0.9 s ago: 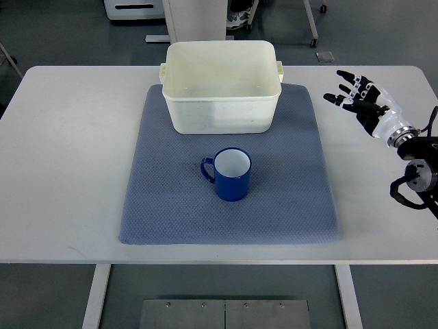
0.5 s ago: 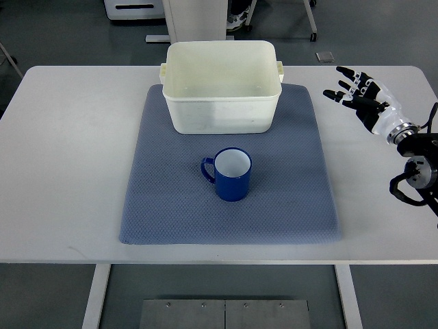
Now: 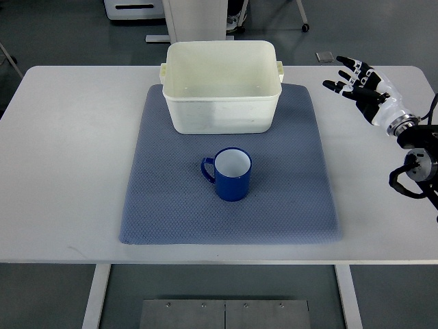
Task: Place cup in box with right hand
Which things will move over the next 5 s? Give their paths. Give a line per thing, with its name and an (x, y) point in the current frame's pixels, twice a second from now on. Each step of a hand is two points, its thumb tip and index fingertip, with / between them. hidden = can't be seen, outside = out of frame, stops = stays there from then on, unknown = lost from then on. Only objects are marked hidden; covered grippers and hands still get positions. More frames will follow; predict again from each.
blue mug: (230, 174) (230, 174) (230, 174) (230, 174) (230, 174) (230, 174) (230, 174) (230, 174) (230, 174) (229, 175) (231, 149)
five-fingered robot hand: (323, 83)/(337, 58) (321, 80)/(334, 55) (316, 69)/(329, 41) (311, 58)/(324, 28) (284, 91)/(289, 52) (253, 134)/(247, 85) (235, 163)/(224, 109) (234, 174)/(226, 123) (232, 185)/(228, 136) (230, 191)/(230, 147) (229, 164)/(236, 123)

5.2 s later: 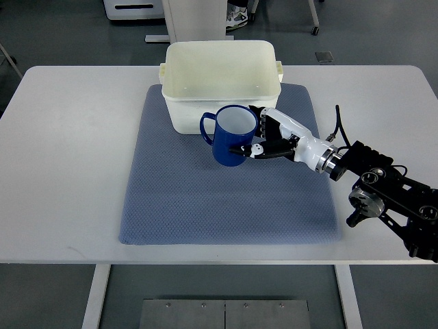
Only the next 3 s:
blue mug: (231, 135) (243, 70) (238, 44) (238, 64) (239, 65) (237, 69) (231, 78)
five-fingered robot hand: (229, 149)/(239, 109) (239, 84)/(257, 42) (229, 54)/(251, 20) (227, 74)/(248, 42) (228, 75)/(249, 43) (230, 75)/(249, 42) (233, 74)/(246, 38)

